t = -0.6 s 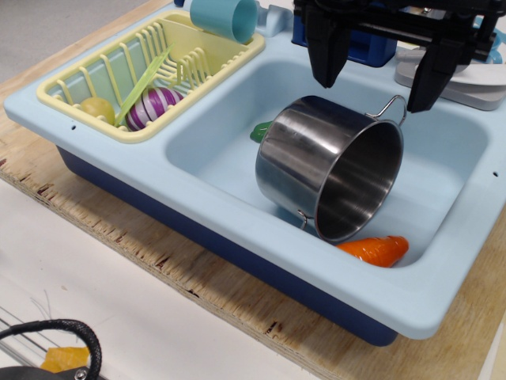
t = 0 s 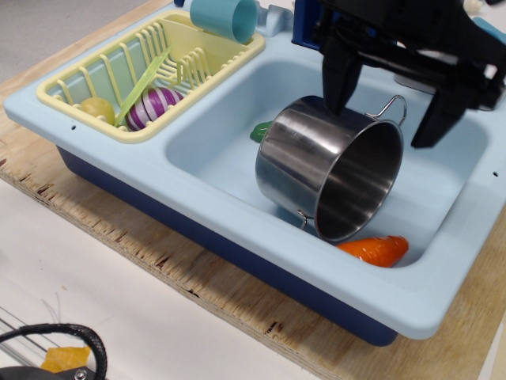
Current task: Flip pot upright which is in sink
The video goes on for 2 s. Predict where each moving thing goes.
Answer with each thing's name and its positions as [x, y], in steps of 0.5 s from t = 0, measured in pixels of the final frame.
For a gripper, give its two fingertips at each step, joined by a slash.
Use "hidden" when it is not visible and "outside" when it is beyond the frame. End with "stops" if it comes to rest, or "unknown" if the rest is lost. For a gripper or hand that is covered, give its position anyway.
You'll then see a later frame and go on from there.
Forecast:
stainless steel pot: [330, 167] [330, 167] [330, 167] [332, 162] [345, 159]
black robot gripper: [335, 115]/[415, 147] [325, 120]/[401, 157] [311, 130]/[377, 170] [291, 127]/[341, 159] [289, 122]/[315, 137]

